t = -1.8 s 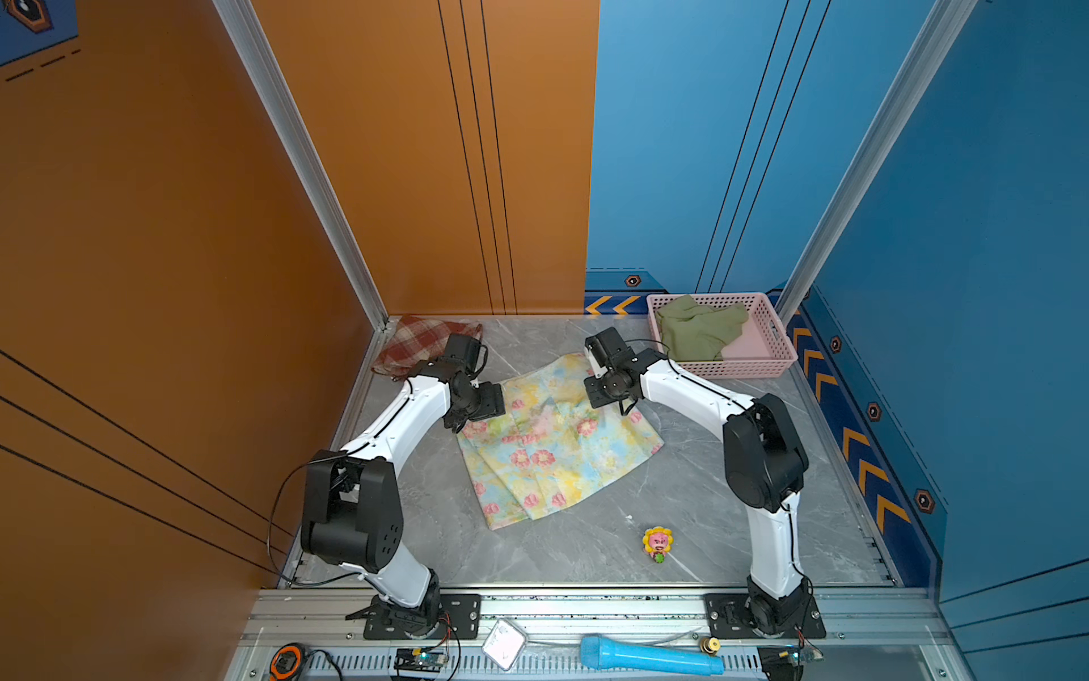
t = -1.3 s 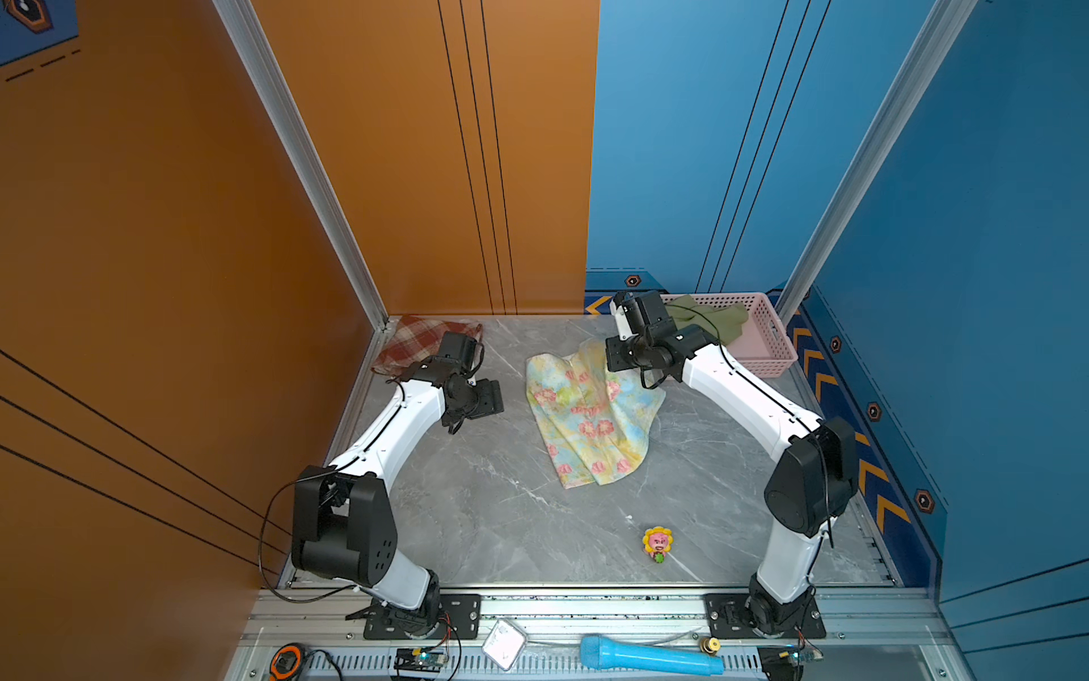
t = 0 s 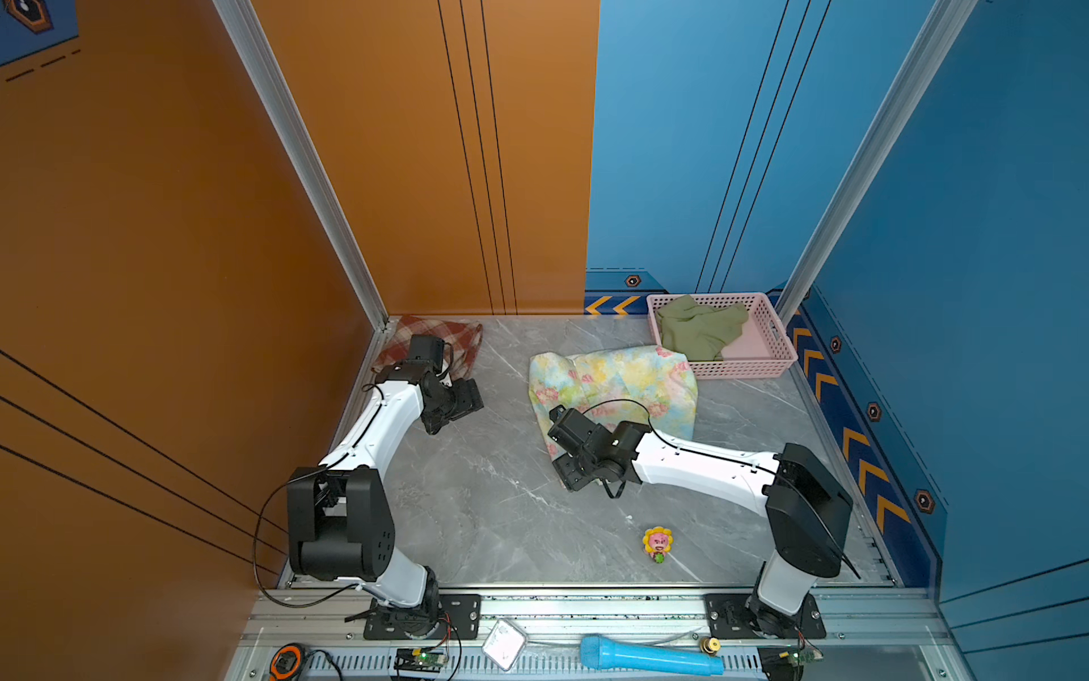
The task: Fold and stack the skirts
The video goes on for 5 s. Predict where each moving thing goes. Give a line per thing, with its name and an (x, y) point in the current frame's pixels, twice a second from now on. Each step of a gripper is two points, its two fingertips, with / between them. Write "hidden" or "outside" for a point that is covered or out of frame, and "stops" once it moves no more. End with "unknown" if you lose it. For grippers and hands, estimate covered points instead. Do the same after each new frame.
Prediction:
pastel floral skirt: (616, 402) (616, 402) (619, 400) (630, 410) (631, 414) (631, 414) (631, 414) (630, 413) (613, 398) (575, 371) (558, 339)
robot's left gripper: (452, 419)/(483, 404) (448, 418)/(478, 400) (445, 417)/(474, 399) (460, 419)/(490, 403) (502, 399)/(533, 391) (537, 367)/(561, 355) (555, 368)/(563, 362) (556, 369)/(558, 367) (538, 350)/(539, 350) (484, 312)/(484, 312) (465, 268)/(465, 267)
robot's right gripper: (563, 471)/(587, 455) (552, 481)/(569, 470) (564, 464)/(565, 464) (661, 425)/(661, 425) (663, 445)/(664, 445) (656, 452)/(656, 452) (655, 448)/(656, 448) (655, 446)/(656, 446) (656, 411)/(656, 411) (678, 324)/(679, 324) (638, 247)/(638, 247)

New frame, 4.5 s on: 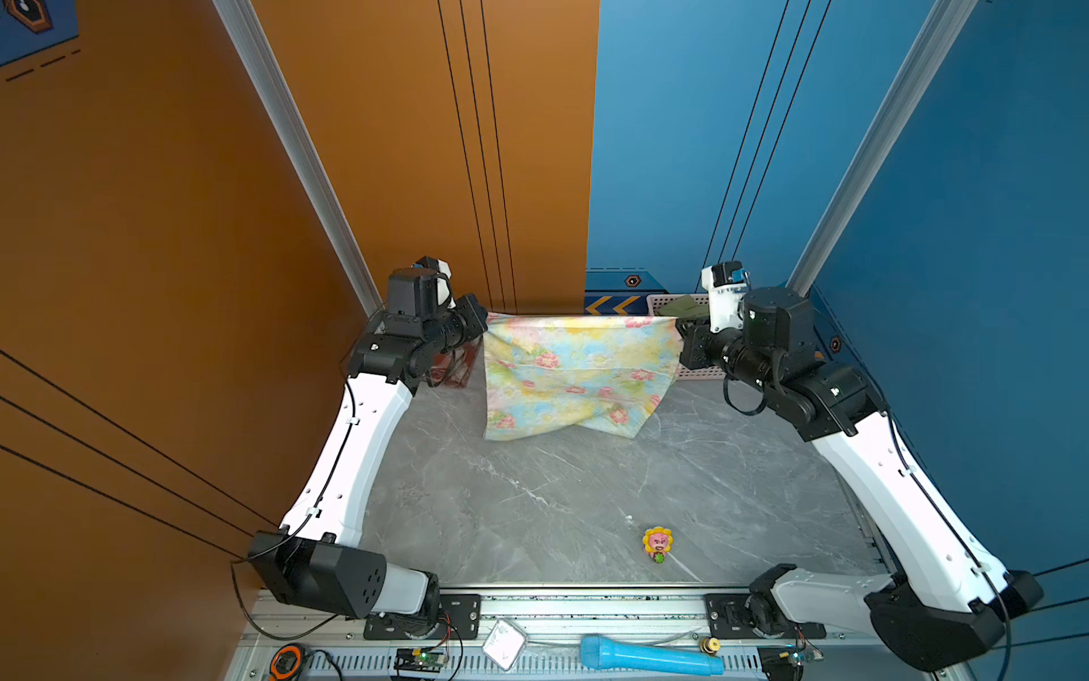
pastel floral skirt: (575, 371) (558, 339) (541, 349) (547, 380) (553, 410) (553, 410) (555, 415) (553, 423) (551, 430) (550, 438) (553, 442)
robot's left gripper: (483, 312)/(484, 312) (465, 267)/(465, 267) (466, 358)/(472, 355) (449, 442)/(478, 424) (477, 461)/(505, 450) (484, 475)/(508, 467) (483, 482)/(505, 473) (473, 506)/(496, 495) (480, 427)/(509, 417) (511, 445)/(540, 441) (524, 456)/(552, 458)
robot's right gripper: (678, 323)/(678, 323) (638, 247)/(638, 247) (632, 349)/(638, 346) (627, 433)/(651, 423) (606, 460)/(623, 455) (606, 474)/(620, 469) (610, 495)/(624, 491) (617, 494)/(632, 489) (594, 414)/(614, 412) (600, 410)/(621, 410) (617, 390)/(640, 391)

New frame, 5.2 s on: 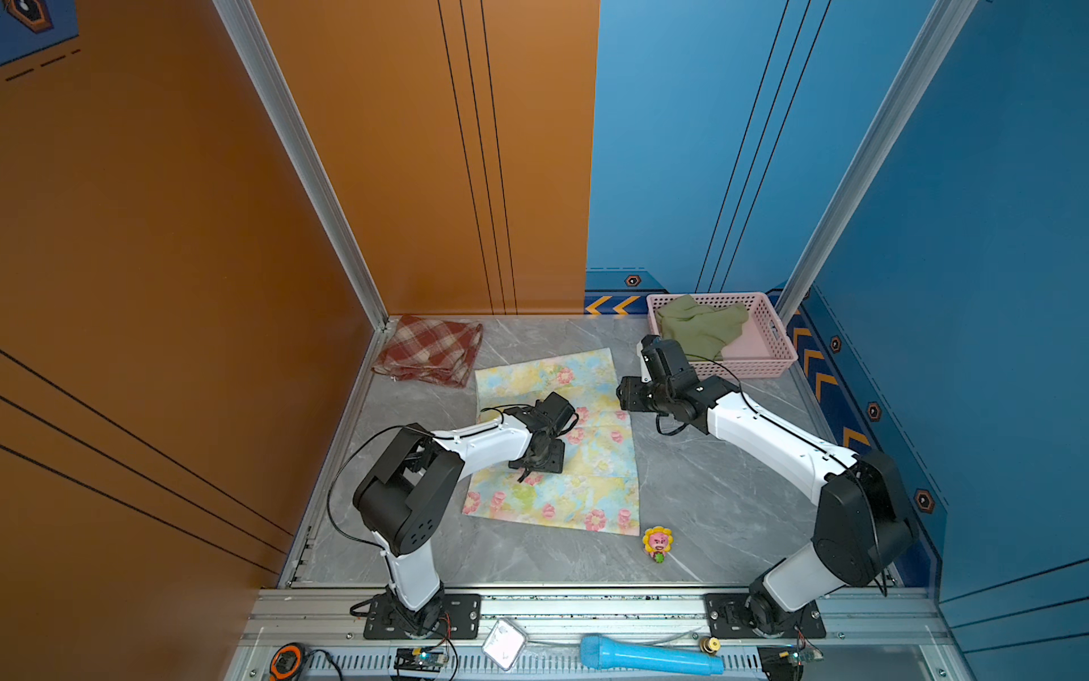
pastel floral skirt: (555, 444) (550, 463) (549, 464) (548, 466) (548, 466) (548, 466) (548, 466) (547, 459) (544, 423) (547, 411) (551, 419)
robot's left gripper: (526, 462)/(554, 465) (520, 477)/(550, 482) (478, 420)/(513, 413) (457, 405)/(483, 391) (468, 395)/(484, 382) (474, 386)/(479, 381) (477, 384)/(478, 383) (477, 384)/(478, 383) (480, 347)/(481, 346) (484, 342)/(484, 342) (470, 368)/(471, 367)
robot's right gripper: (617, 392)/(641, 393) (618, 392)/(641, 393) (601, 388)/(624, 389) (598, 371)/(619, 375) (601, 370)/(622, 374) (602, 377)/(622, 381) (603, 366)/(622, 371) (608, 364)/(609, 364) (607, 333)/(608, 334) (616, 307)/(616, 308) (615, 353)/(615, 353)

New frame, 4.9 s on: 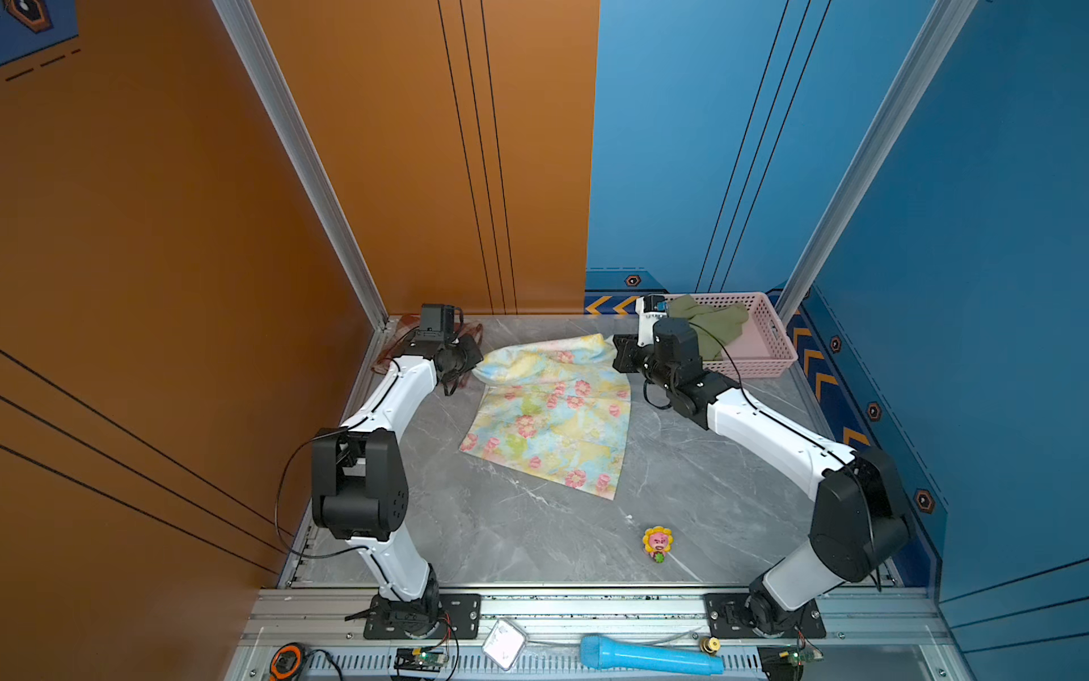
pastel floral skirt: (553, 414) (544, 443) (546, 443) (546, 443) (549, 440) stops
robot's left gripper: (472, 359)/(472, 358) (451, 437)/(465, 426) (455, 439)/(476, 424) (468, 451)/(490, 439) (481, 459)/(504, 449) (481, 455)/(506, 446) (521, 462)/(542, 462) (574, 475)/(591, 480) (582, 476)/(590, 479) stops
robot's right gripper: (615, 338)/(616, 338) (612, 427)/(626, 422) (615, 443)/(636, 440) (604, 444)/(623, 444) (599, 417)/(618, 417) (619, 437)/(641, 437) (625, 454)/(645, 459) (631, 459)/(648, 465) (627, 453)/(641, 460) (628, 457)/(634, 460) (626, 453)/(627, 453)

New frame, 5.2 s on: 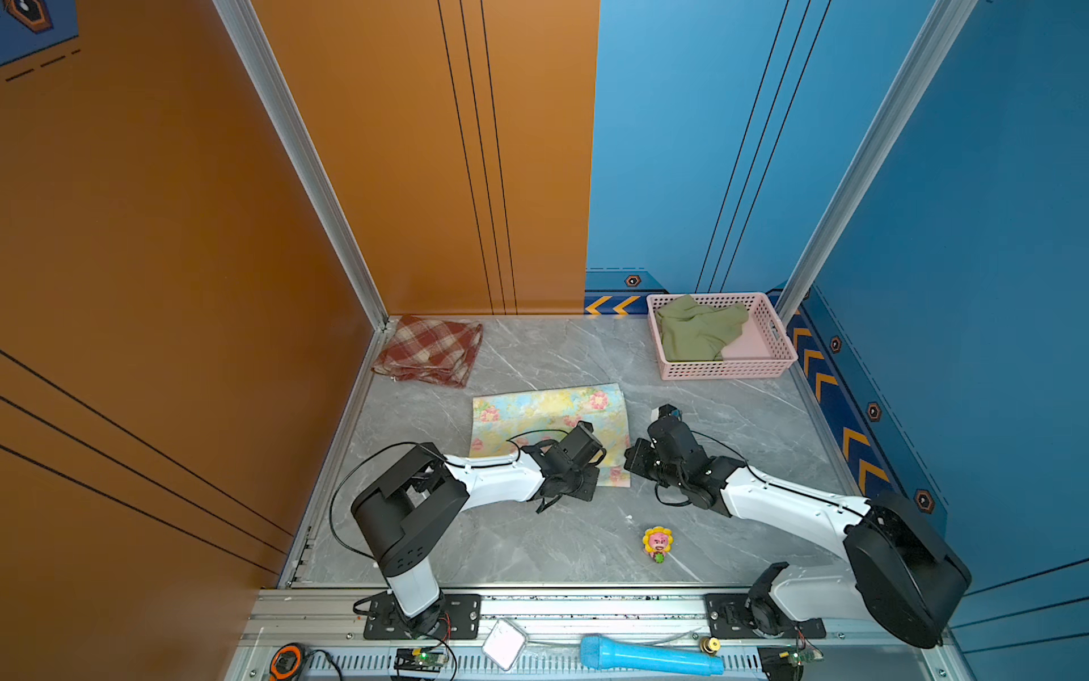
robot's left gripper: (586, 481)/(586, 481) (588, 481)/(588, 481) (588, 481)/(588, 481) (588, 481)/(589, 481) (557, 452)/(559, 452) (505, 472)/(507, 471) (504, 472)/(507, 470) (488, 439)/(519, 428) (456, 427)/(492, 409) (453, 438)/(490, 421) (475, 453)/(508, 442)
robot's right gripper: (626, 454)/(626, 454) (625, 463)/(626, 463) (625, 472)/(625, 472) (623, 487)/(623, 487) (622, 480)/(622, 480) (623, 476)/(623, 476) (633, 469)/(646, 474) (631, 432)/(651, 439) (615, 432)/(633, 435) (615, 431)/(616, 431) (631, 439)/(632, 439)

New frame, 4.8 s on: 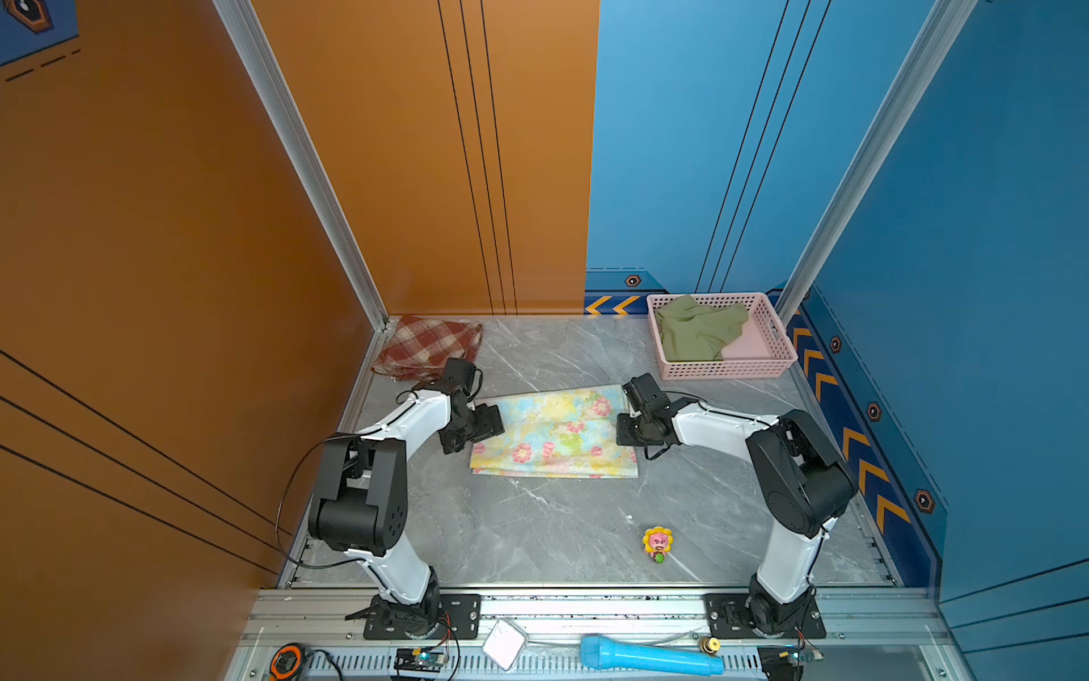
robot's left gripper: (466, 445)/(501, 431) (478, 451)/(509, 440) (493, 441)/(508, 437) (495, 440)/(497, 440) (491, 412)/(493, 412) (501, 413)/(503, 413) (498, 431)/(500, 430) (503, 423)/(505, 422) (506, 413)/(508, 413) stops
robot's right gripper: (625, 435)/(625, 435) (636, 441)/(636, 441) (637, 442)/(637, 442) (636, 442)/(642, 442) (632, 436)/(649, 441) (619, 434)/(634, 440) (584, 393)/(599, 397) (544, 410)/(555, 413) (550, 396)/(562, 401) (549, 385)/(554, 388) (541, 384)/(548, 388)

